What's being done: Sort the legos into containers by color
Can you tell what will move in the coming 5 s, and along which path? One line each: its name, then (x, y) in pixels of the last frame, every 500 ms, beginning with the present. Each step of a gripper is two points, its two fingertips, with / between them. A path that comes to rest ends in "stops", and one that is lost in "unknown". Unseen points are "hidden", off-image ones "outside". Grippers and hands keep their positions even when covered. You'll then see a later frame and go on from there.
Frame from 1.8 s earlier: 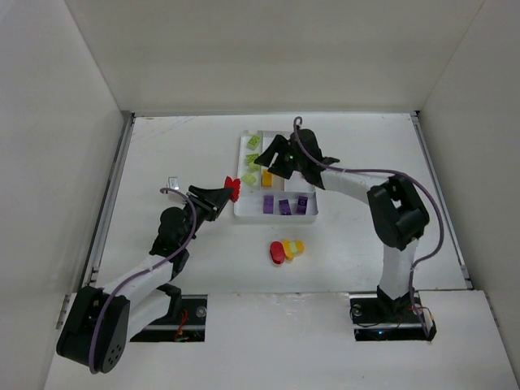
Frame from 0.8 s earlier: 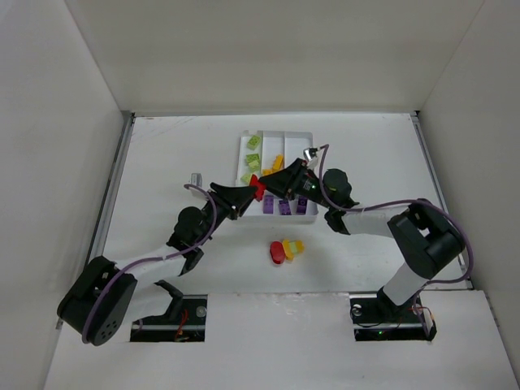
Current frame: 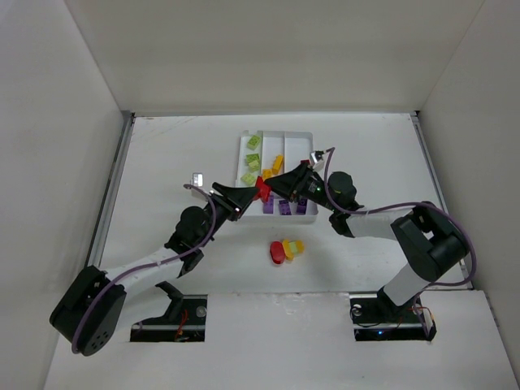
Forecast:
red rectangular brick: (266, 191) (266, 191) (266, 190) (275, 182) (284, 174) (294, 162) (305, 143) (301, 149) stops
red rectangular brick: (259, 186) (259, 186) (261, 185) (257, 184) (253, 182) (252, 183) (263, 192) (274, 183) hidden hidden (294, 171)
robot's left gripper: (254, 193)/(257, 187) (256, 193)/(259, 188) (257, 192)/(260, 188) (258, 194)/(260, 190) (237, 180)/(238, 176) (248, 190)/(251, 186) (255, 198)/(260, 195) (266, 188)/(273, 186) (290, 165)/(298, 164) (289, 163)/(298, 163) (285, 162)/(301, 162)
robot's right gripper: (265, 181)/(266, 184) (265, 181)/(266, 185) (268, 180)/(269, 184) (272, 184)/(272, 188) (278, 182)/(278, 186) (302, 151)/(304, 156) (308, 136)/(314, 140) (304, 139)/(315, 147) (324, 182)/(327, 184) (329, 196)/(334, 199) (317, 205)/(328, 210)

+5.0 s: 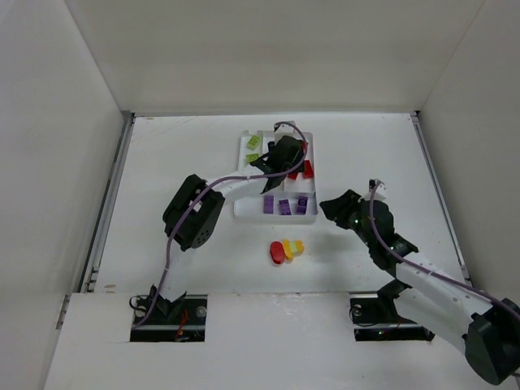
red oval brick: (277, 253) (277, 253) (277, 253) (275, 253) (270, 253) (270, 253) (269, 252) (267, 250) (266, 242) (261, 240) (257, 241)
long yellow rounded brick: (287, 249) (287, 249) (287, 249) (285, 251) (279, 255) (279, 255) (279, 255) hidden (272, 249) (268, 248) (264, 250)
light green square brick: (293, 247) (293, 247) (293, 247) (291, 250) (286, 256) hidden hidden hidden hidden hidden hidden
small yellow square brick: (299, 246) (299, 246) (299, 246) (297, 250) (292, 258) hidden hidden hidden hidden hidden hidden
robot's left gripper: (286, 162)/(301, 162) (265, 190)/(281, 190) (252, 244)/(270, 244) (260, 250)/(278, 250) (241, 237)/(257, 234) (235, 236)/(253, 233) (233, 230)/(249, 227) (230, 228)/(246, 224) (234, 232)/(251, 227) (247, 238)/(259, 230) (253, 247)/(265, 241)
robot's right gripper: (321, 203)/(330, 207) (299, 232)/(318, 235) (296, 234)/(314, 238) (289, 237)/(303, 241) (279, 247)/(293, 250) (285, 253)/(306, 247) (292, 265)/(311, 252) (275, 259)/(285, 249) (276, 256)/(283, 249) (273, 258)/(279, 252) (267, 257)/(273, 250)

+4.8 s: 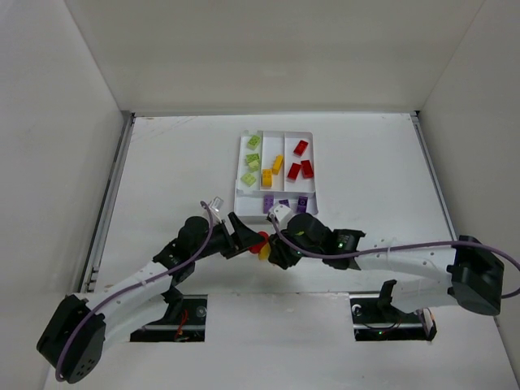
red oval brick: (258, 242) (255, 239) (256, 236) (256, 230) (254, 224) (253, 218) stops
long yellow rounded brick: (266, 250) (261, 249) (261, 247) (261, 240) (260, 233) (260, 227) stops
robot's left gripper: (251, 245)/(264, 238) (255, 247)/(265, 242) (260, 243)/(265, 240) (260, 235)/(264, 232) (257, 224)/(261, 220) (258, 225)/(262, 221) (260, 227)/(264, 223) (260, 227)/(263, 223) (259, 227)/(263, 223) (260, 228)/(263, 224) (262, 231)/(268, 225)
robot's right gripper: (269, 258)/(275, 251) (264, 257)/(270, 250) (263, 255)/(269, 248) (258, 249)/(273, 232) (266, 241)/(280, 228) (268, 240)/(275, 233) stops

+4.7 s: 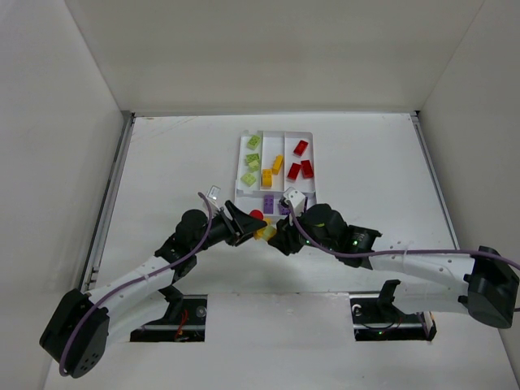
red oval brick: (256, 219) (256, 218) (249, 212) (240, 204) (236, 200) (235, 198) (240, 196) (247, 195) (252, 202) stops
long yellow rounded brick: (262, 227) (262, 227) (257, 221) (249, 213) (245, 208) (244, 205) (249, 203) (255, 204) (261, 212) stops
light green square brick: (269, 232) (268, 232) (262, 225) (254, 215) (250, 211) (249, 209) (254, 206) (262, 206) (267, 214) stops
small yellow square brick: (274, 235) (273, 234) (273, 235) (274, 222) hidden hidden (270, 152) stops
robot's left gripper: (259, 229)/(265, 222) (264, 230)/(268, 226) (260, 226)/(263, 223) (249, 215)/(252, 210) (243, 209)/(248, 205) (244, 207)/(248, 204) (250, 204)/(254, 199) (259, 207)/(262, 203) (263, 214)/(266, 209) stops
robot's right gripper: (268, 241)/(274, 234) (268, 242)/(274, 235) (266, 239)/(272, 232) (271, 238)/(277, 232) (268, 185)/(277, 183) (264, 157)/(279, 156) (284, 179)/(296, 177) (262, 224)/(275, 211) (263, 222)/(274, 211) (263, 220)/(269, 213) (264, 220)/(270, 213)

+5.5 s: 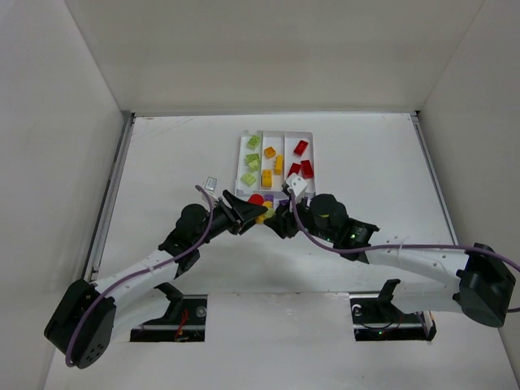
red oval brick: (255, 202) (255, 202) (235, 193) (228, 192) (230, 196) (246, 194) (259, 192) (262, 192) stops
long yellow rounded brick: (264, 212) (264, 213) (245, 201) (237, 200) (240, 204) (255, 202) (268, 201) (271, 202) stops
light green square brick: (270, 213) (270, 214) (271, 214) hidden hidden hidden (253, 172) stops
robot's left gripper: (262, 214)/(266, 207) (261, 212)/(263, 207) (240, 200)/(243, 196) (232, 200)/(235, 196) (233, 204)/(236, 200) (250, 204)/(253, 200) (268, 199)/(269, 196) (271, 200)/(272, 196) (270, 200)/(271, 196) (268, 200)/(270, 194) (266, 199)/(268, 195)
robot's right gripper: (264, 220)/(271, 214) (264, 221)/(271, 214) (267, 218)/(273, 212) (250, 181)/(258, 178) (247, 162)/(263, 159) (281, 179)/(293, 181) (278, 187)/(283, 191) (275, 189)/(278, 192) stops

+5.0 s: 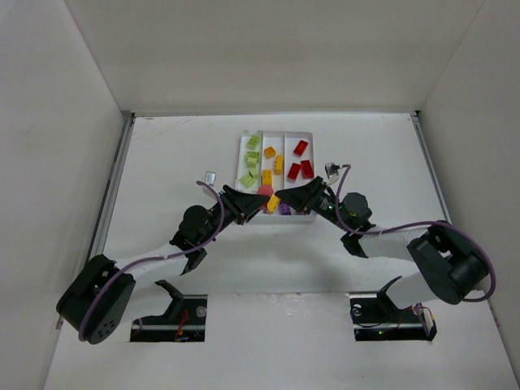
red oval brick: (264, 195) (263, 198) (243, 187) (245, 196) (250, 201) (270, 187) (295, 167) hidden (291, 159) stops
long yellow rounded brick: (273, 203) (274, 208) (280, 192) (274, 149) (276, 141) (279, 147) (279, 147) hidden (279, 147) stops
robot's left gripper: (266, 199)/(268, 195) (263, 201)/(265, 198) (244, 191)/(246, 187) (246, 200)/(250, 197) (248, 207)/(253, 205) (270, 191)/(277, 190) (295, 163)/(304, 162) (288, 153)/(303, 152) (280, 152)/(309, 152) (211, 179)/(241, 170) (177, 221)/(201, 202)
robot's right gripper: (277, 191)/(278, 193) (279, 196)/(280, 198) (286, 185)/(287, 187) (277, 139)/(282, 143) (276, 134)/(287, 139) (315, 149)/(318, 151) (340, 191)/(344, 193) (340, 193)/(345, 196) (339, 193)/(344, 196) (338, 191)/(349, 199) (342, 190)/(360, 202)

